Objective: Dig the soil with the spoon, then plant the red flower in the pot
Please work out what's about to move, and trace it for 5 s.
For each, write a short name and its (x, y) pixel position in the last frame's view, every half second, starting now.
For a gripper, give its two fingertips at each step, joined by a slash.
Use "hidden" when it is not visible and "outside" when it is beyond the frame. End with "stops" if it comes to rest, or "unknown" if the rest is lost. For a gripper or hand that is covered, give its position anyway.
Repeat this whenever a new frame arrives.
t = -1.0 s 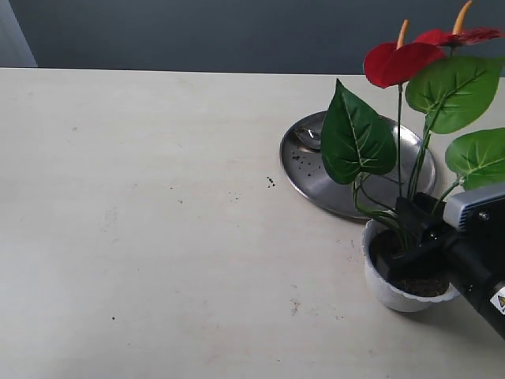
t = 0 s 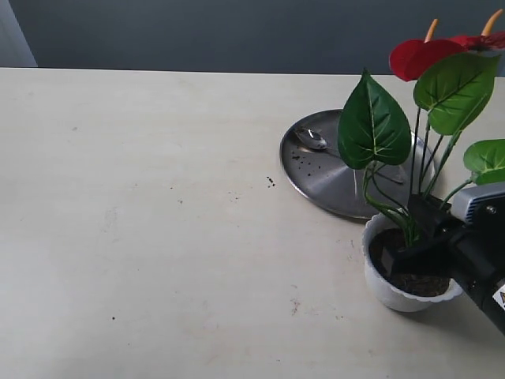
red flower plant with green leaves: (431, 134) (428, 135) (423, 135) (418, 135) stops
robot's right gripper: (416, 205)/(420, 204) (415, 206)/(420, 205) (402, 227)/(426, 222) (396, 220)/(433, 214) (413, 191)/(454, 186) (430, 194)/(469, 186) outside outside outside outside outside

